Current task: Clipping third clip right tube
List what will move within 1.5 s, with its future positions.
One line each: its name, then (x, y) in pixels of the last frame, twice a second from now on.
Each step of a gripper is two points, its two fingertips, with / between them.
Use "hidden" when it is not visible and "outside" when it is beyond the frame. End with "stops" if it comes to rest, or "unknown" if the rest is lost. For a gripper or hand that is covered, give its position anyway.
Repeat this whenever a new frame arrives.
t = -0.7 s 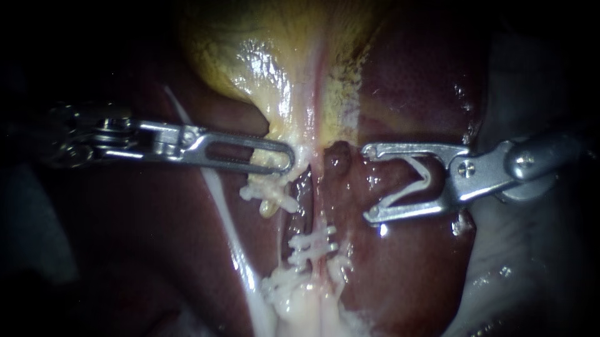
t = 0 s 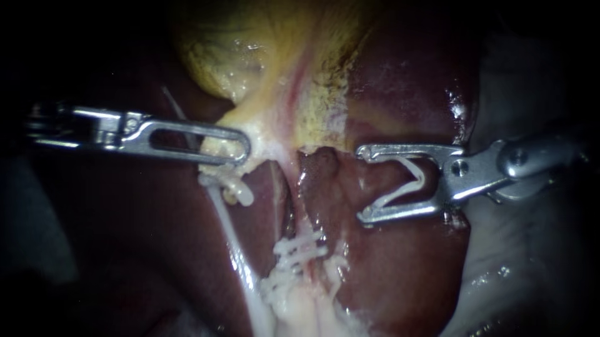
white surgical clip: (396, 183) (362, 190) (316, 205) (292, 213)
right gripper: (357, 152)/(358, 217) (325, 163)/(322, 224) (284, 182)/(280, 233) (256, 193)/(257, 238)

